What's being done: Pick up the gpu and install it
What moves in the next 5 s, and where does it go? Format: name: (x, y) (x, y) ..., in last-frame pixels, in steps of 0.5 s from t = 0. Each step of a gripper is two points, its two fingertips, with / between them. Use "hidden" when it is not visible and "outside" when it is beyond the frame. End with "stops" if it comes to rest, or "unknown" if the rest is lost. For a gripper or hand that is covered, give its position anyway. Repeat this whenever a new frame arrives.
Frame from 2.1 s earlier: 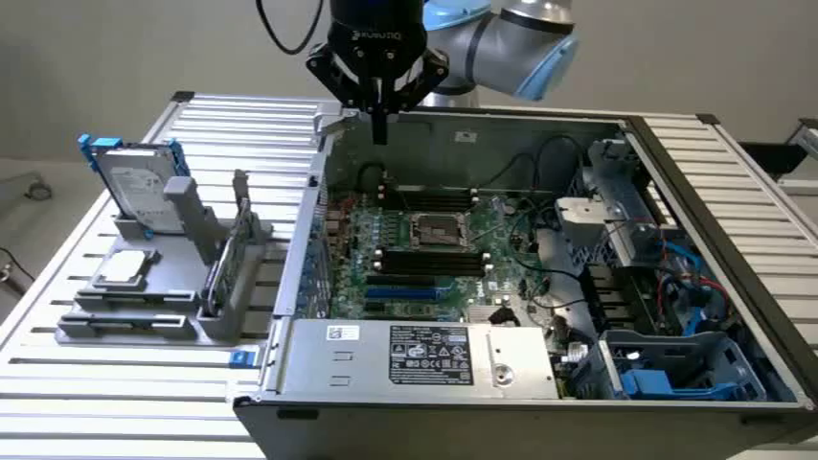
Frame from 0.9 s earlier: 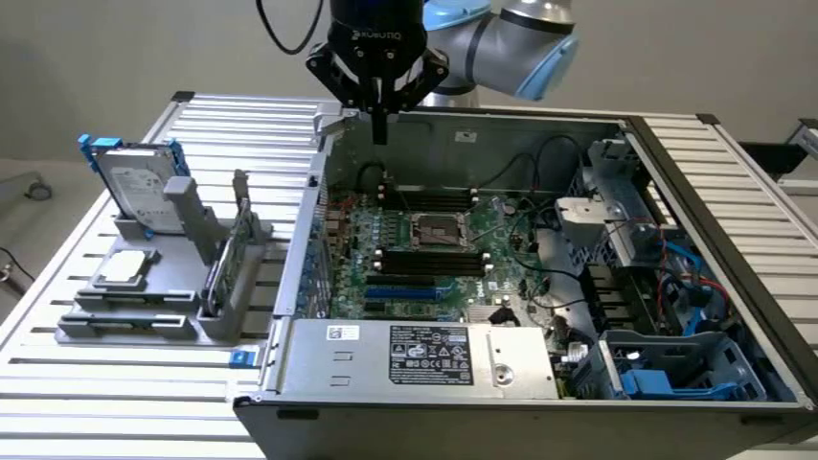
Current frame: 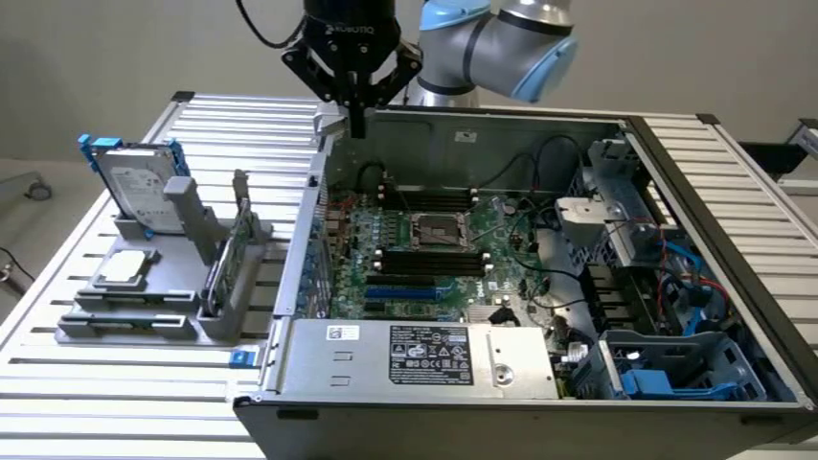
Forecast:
gripper: (360, 133)/(359, 133) (339, 127)/(338, 127) (319, 121)/(318, 121) (300, 116)/(299, 116) (283, 113)/(283, 113) (267, 110)/(266, 110) (250, 111)/(250, 111) (234, 115)/(234, 115) (225, 119)/(224, 119) stops

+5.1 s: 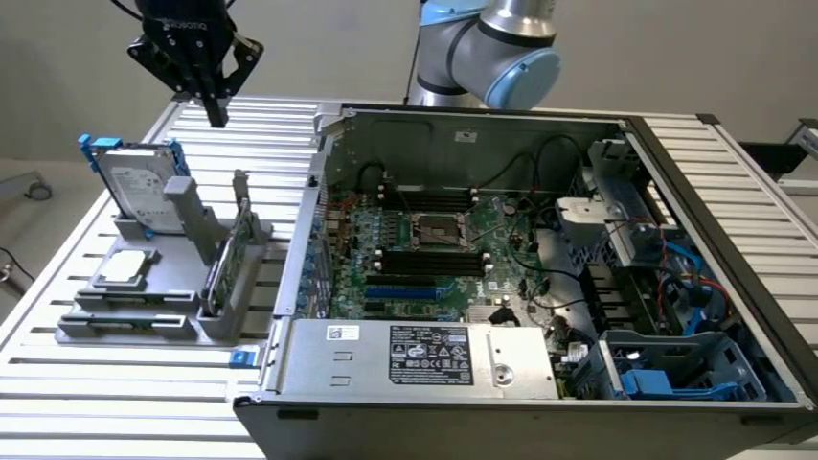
gripper: (219, 123)/(219, 123) (217, 126)/(217, 126) (216, 128)/(215, 128) (216, 128)/(215, 128) (216, 128)/(215, 128) (222, 128)/(209, 128) (228, 133)/(204, 132) (225, 149)/(200, 148) (221, 167)/(196, 167) (217, 187)/(192, 186) (217, 198)/(191, 198)

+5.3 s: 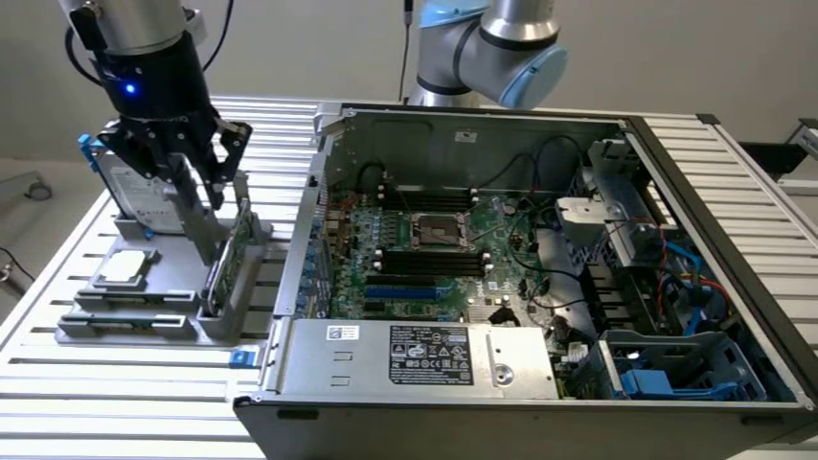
gripper: (217, 203)/(192, 203) (218, 211)/(193, 211) (220, 218)/(195, 217) (222, 223)/(198, 223) (224, 229)/(200, 228) (226, 234)/(202, 234) (228, 239)/(205, 239) (230, 244)/(207, 244) (234, 248)/(211, 248) stops

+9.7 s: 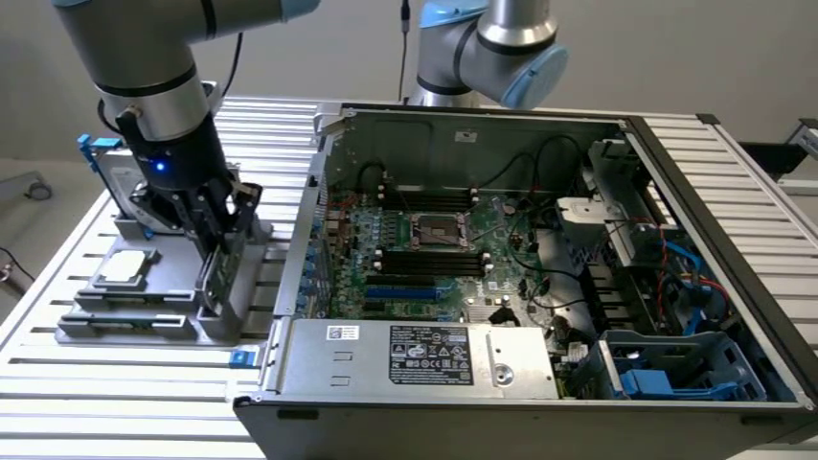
graphics card: (221, 254) (218, 245) (214, 235) (211, 225) (208, 215) (208, 206) (213, 197) (226, 186) (242, 177) (261, 169) (282, 165)
gripper: (227, 248)/(212, 248) (224, 241)/(210, 241) (221, 231)/(206, 231) (215, 217)/(199, 217) (212, 203)/(196, 202) (212, 189)/(195, 189) (217, 179)/(200, 178) (229, 166)/(211, 165) (246, 151)/(228, 150) (267, 141)/(248, 140) (290, 137)/(271, 136)

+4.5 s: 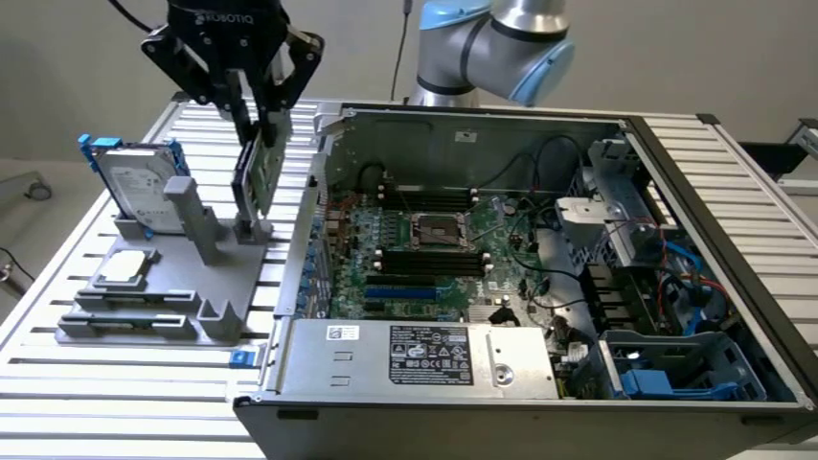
graphics card: (261, 169) (282, 165) (305, 165) (330, 168) (355, 174) (382, 181) (403, 186) (418, 188) (433, 190) (447, 191) (459, 193)
gripper: (267, 141)/(248, 140) (290, 137)/(271, 136) (315, 138)/(296, 137) (340, 141)/(321, 140) (365, 147)/(346, 147) (389, 156)/(371, 155) (412, 163)/(395, 163) (435, 168)/(418, 168) (456, 172)/(439, 171) (462, 173)/(446, 173) (463, 173)/(446, 173)

